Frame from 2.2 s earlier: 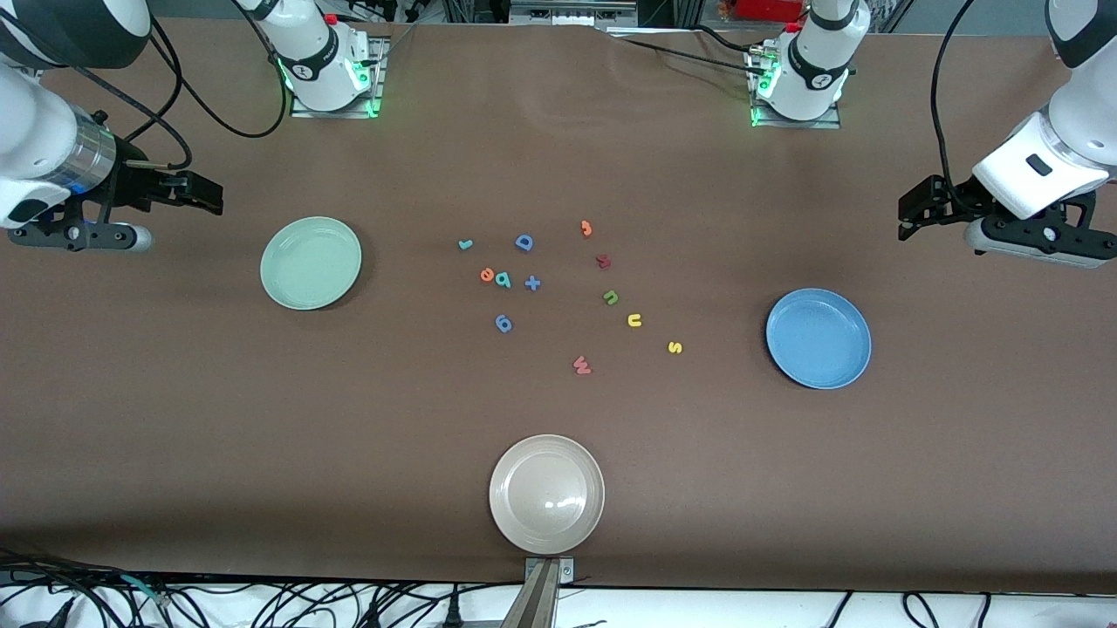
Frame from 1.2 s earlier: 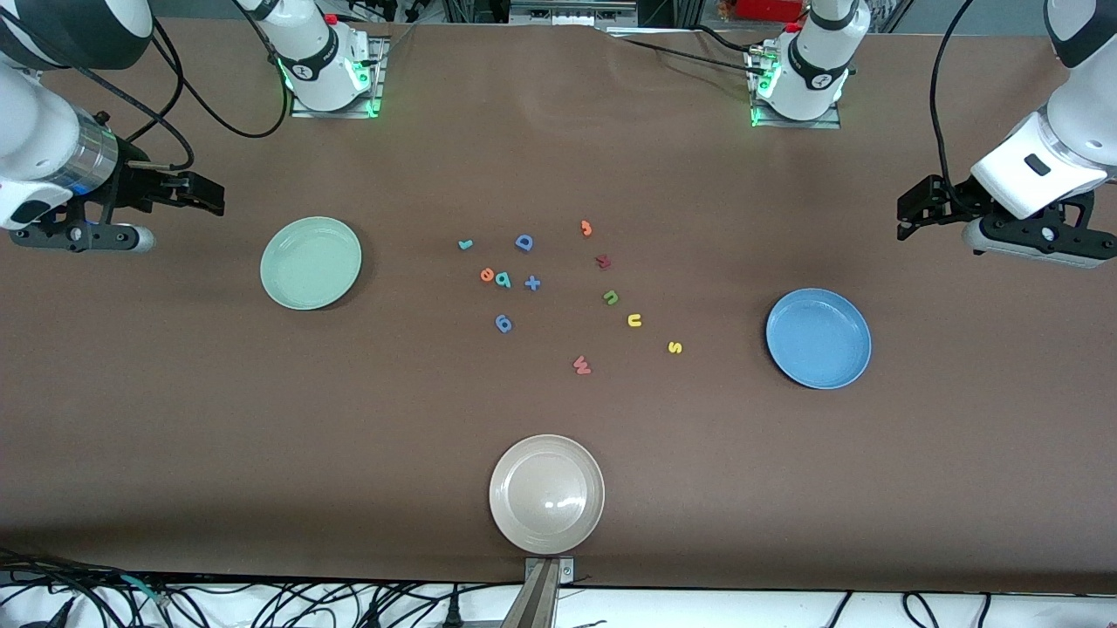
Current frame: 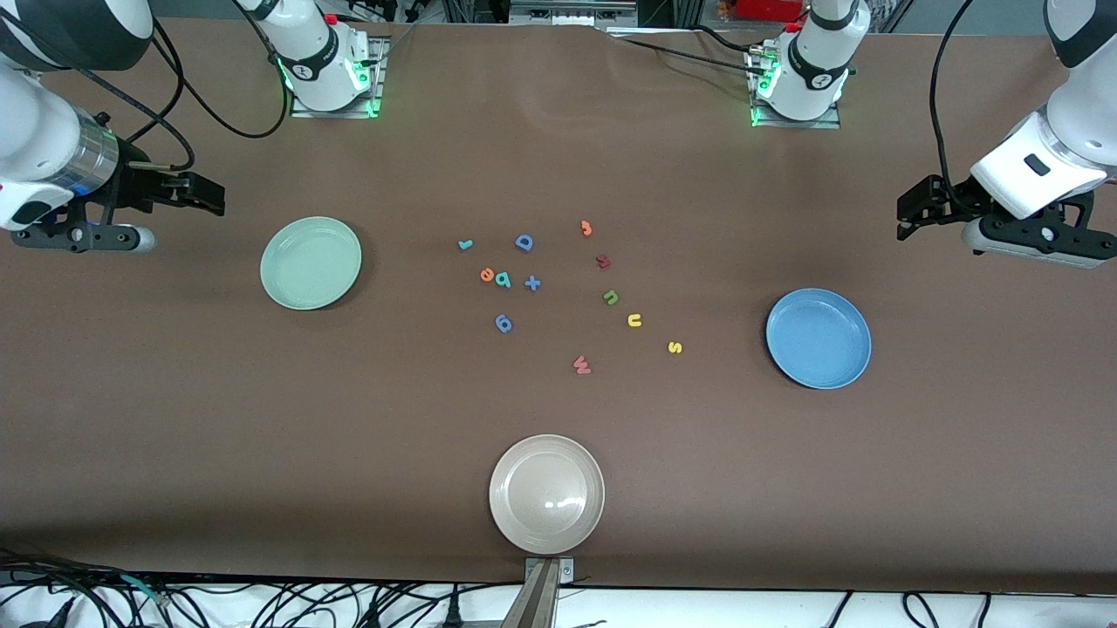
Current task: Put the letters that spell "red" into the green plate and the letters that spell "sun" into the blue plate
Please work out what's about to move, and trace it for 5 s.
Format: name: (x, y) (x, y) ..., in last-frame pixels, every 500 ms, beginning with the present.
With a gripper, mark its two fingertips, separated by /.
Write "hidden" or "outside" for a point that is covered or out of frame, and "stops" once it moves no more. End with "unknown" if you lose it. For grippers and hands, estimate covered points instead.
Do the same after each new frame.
robot's right gripper: (155, 208)/(220, 210) (155, 207)/(220, 210) (156, 207)/(220, 210) (155, 207)/(220, 210) (155, 207)/(220, 210) (155, 207)/(220, 210) (155, 207)/(220, 210) (155, 207)/(220, 209) (156, 203)/(221, 205) (160, 200)/(225, 202) (186, 197)/(251, 198)

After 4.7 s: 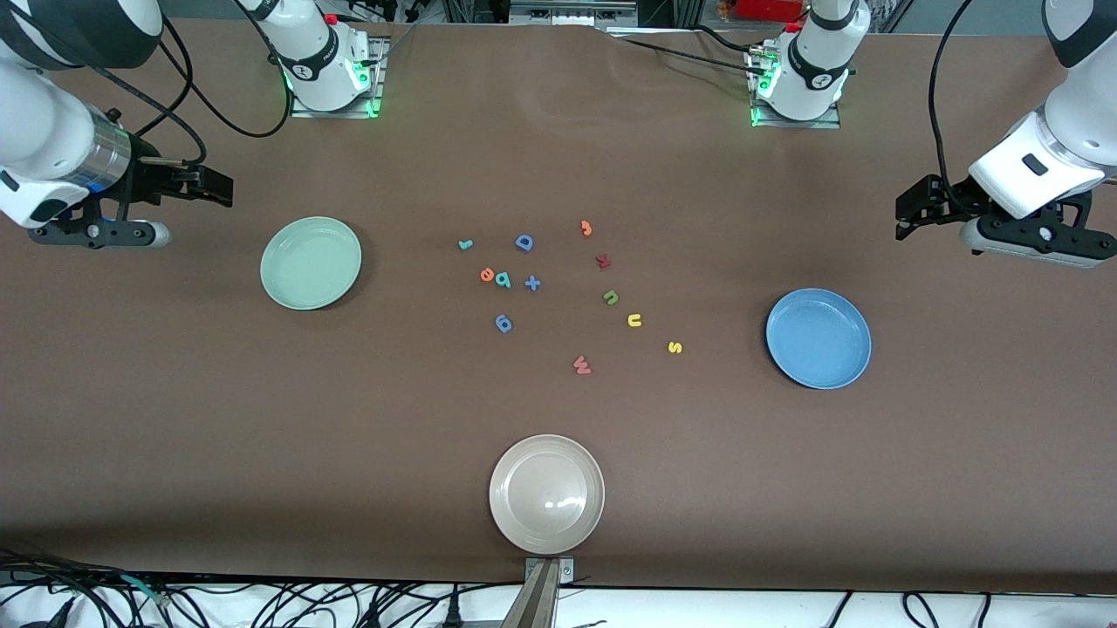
robot's left gripper: (900, 233)/(969, 247) (900, 233)/(969, 247) (900, 233)/(970, 247) (900, 233)/(969, 247) (899, 234)/(968, 247) (893, 234)/(962, 248) (886, 238)/(954, 252) (822, 276)/(881, 293) (746, 311)/(800, 328) (690, 332)/(740, 350) (671, 343)/(717, 360)
robot's right gripper: (163, 200)/(228, 201) (205, 193)/(269, 196) (283, 184)/(343, 194) (357, 202)/(410, 216) (393, 198)/(438, 213) (425, 210)/(467, 224) (445, 216)/(485, 230) (433, 222)/(473, 236) (439, 228)/(477, 243) (443, 232)/(478, 249) (448, 235)/(475, 248)

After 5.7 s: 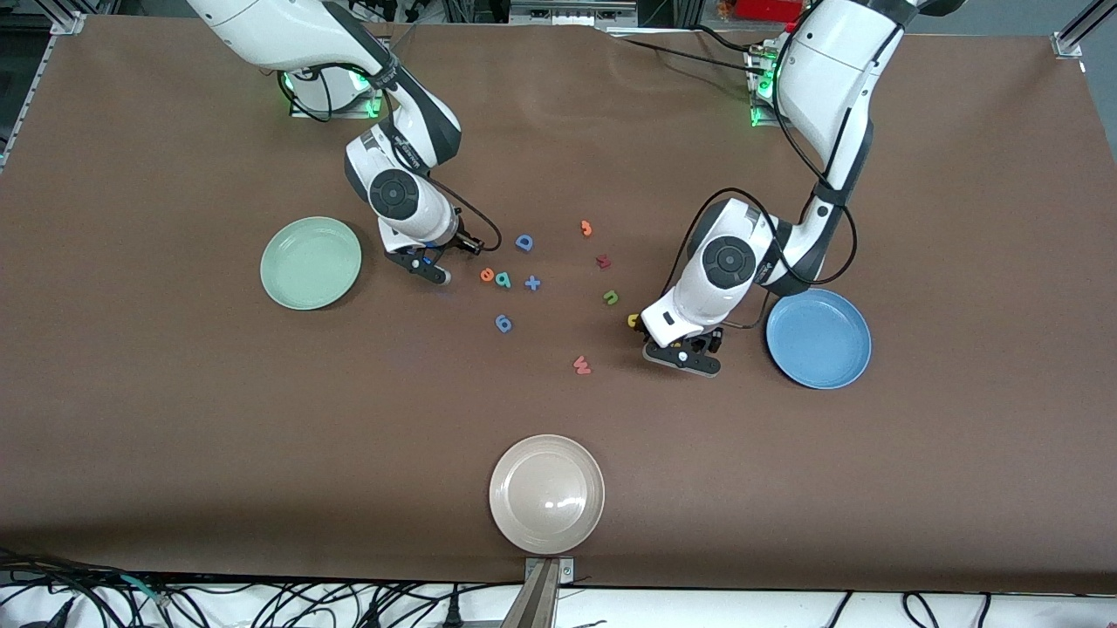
robot's left gripper: (647, 336)/(690, 348) (649, 336)/(691, 348) (661, 342)/(682, 348) (666, 342)/(680, 345) (716, 334)/(730, 337) (796, 343)/(811, 347) (818, 346)/(832, 350) (804, 345)/(834, 355) (721, 318)/(768, 334) (641, 291)/(688, 300) (618, 295)/(663, 299)
robot's right gripper: (453, 238)/(472, 248) (459, 242)/(469, 247) (464, 245)/(464, 245) (455, 240)/(455, 241) (444, 229)/(466, 242) (447, 216)/(483, 234) (447, 219)/(479, 235) (452, 224)/(479, 238) (458, 228)/(474, 235) (459, 228)/(471, 234) (432, 231)/(445, 238)

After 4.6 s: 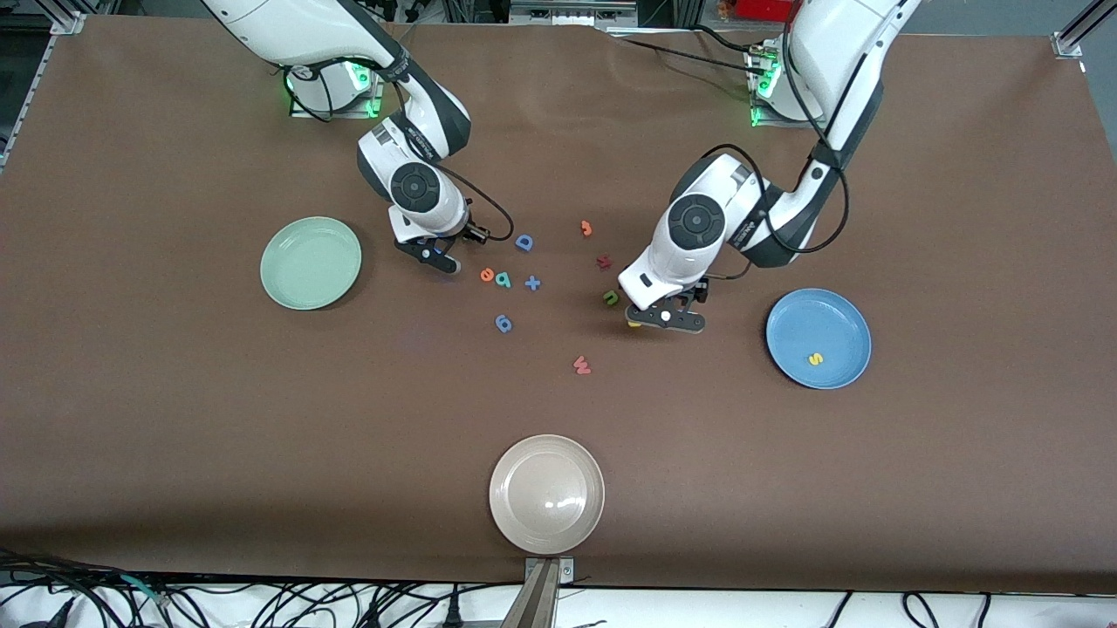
robot's left gripper: (635, 291)/(681, 299) (616, 297)/(660, 300) (615, 306)/(657, 307) (620, 311)/(651, 311) (620, 316)/(647, 314) (628, 317)/(640, 316) (633, 319)/(646, 318) (689, 322)/(703, 323) (764, 319)/(778, 323) (796, 317)/(810, 321) (779, 314)/(815, 324)
robot's right gripper: (459, 228)/(471, 234) (419, 233)/(433, 240) (344, 251)/(360, 256) (288, 250)/(304, 252) (296, 241)/(311, 242) (285, 245)/(318, 248) (259, 235)/(307, 240) (305, 225)/(356, 238) (401, 238)/(448, 251) (448, 256)/(491, 266) (454, 258)/(494, 267)

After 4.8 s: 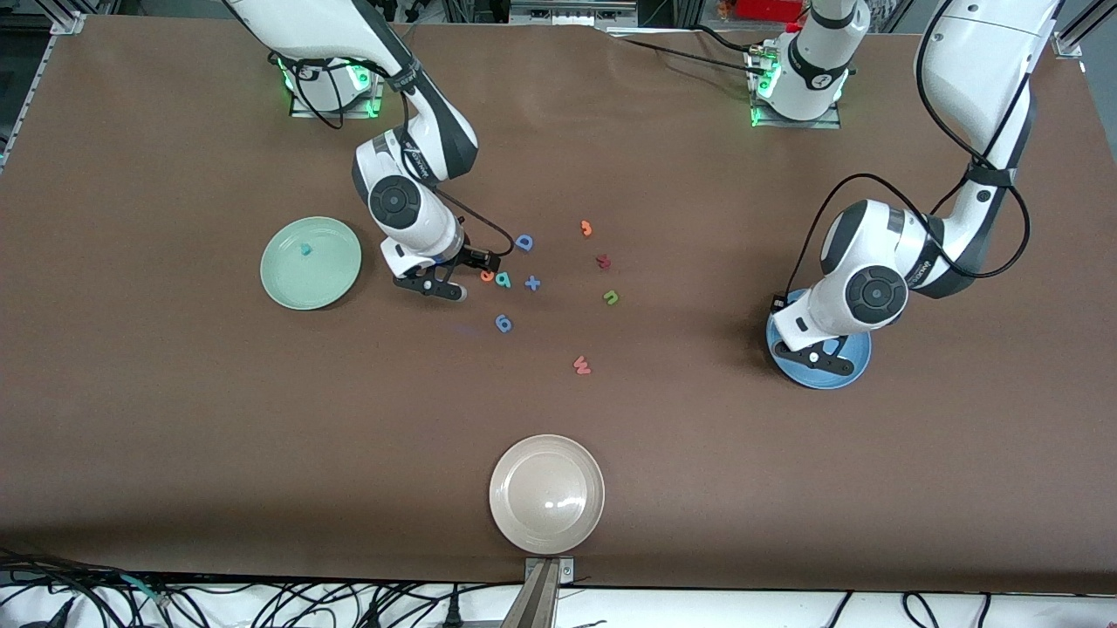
robot's left gripper: (785, 314)/(809, 321) (751, 308)/(798, 322) (701, 294)/(745, 315) (652, 283)/(691, 311) (616, 281)/(650, 311) (600, 280)/(631, 311) (599, 279)/(624, 305) (606, 290)/(617, 301) (623, 301)/(633, 309) (717, 315)/(728, 323) (775, 325)/(786, 334)
robot's right gripper: (448, 258)/(489, 268) (457, 263)/(497, 270) (456, 264)/(496, 269) (456, 267)/(497, 270) (456, 270)/(495, 270) (457, 272)/(494, 271) (462, 280)/(499, 277) (474, 282)/(497, 280) (488, 282)/(491, 282) (487, 282)/(488, 282) (461, 283)/(462, 283)

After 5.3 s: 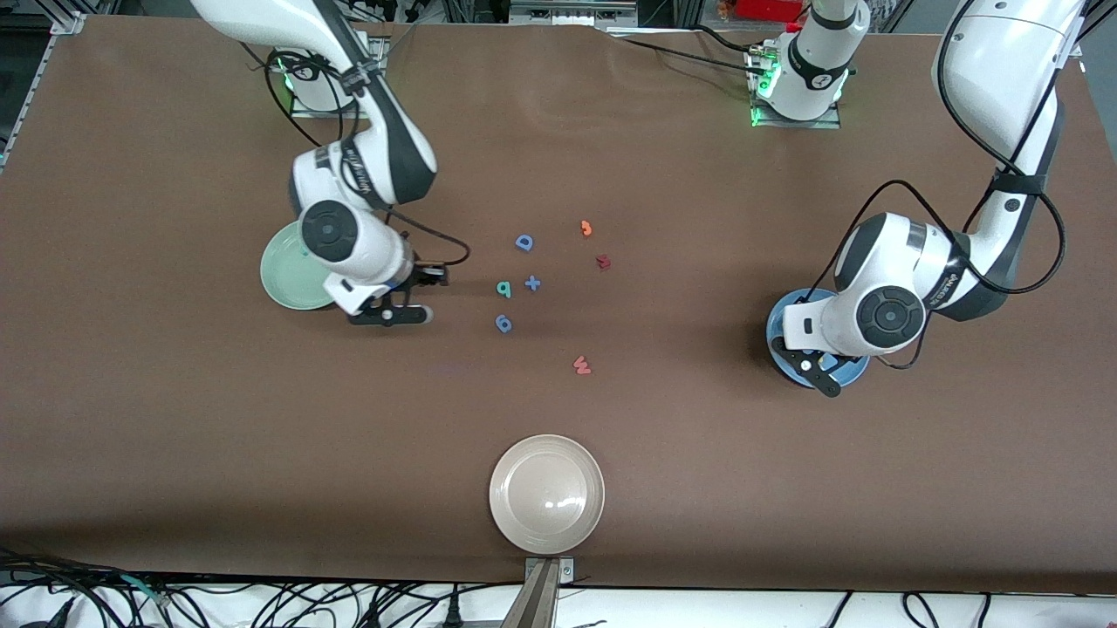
robot's left gripper: (808, 327)/(819, 336) (811, 318)/(838, 341) (787, 315)/(828, 352) (804, 290)/(859, 319) (845, 270)/(908, 292) (875, 257)/(941, 266) (881, 230)/(950, 237) (872, 231)/(940, 236) (875, 231)/(943, 235) (876, 227)/(944, 231) (878, 236)/(946, 240)
robot's right gripper: (422, 282)/(422, 282) (338, 280)/(338, 280) (290, 268)/(290, 268) (291, 262)/(303, 261) (273, 264)/(317, 261) (315, 261)/(361, 262) (405, 268)/(451, 268) (464, 273)/(508, 268) (479, 282)/(521, 277) (485, 285)/(519, 281) (498, 285)/(511, 283)

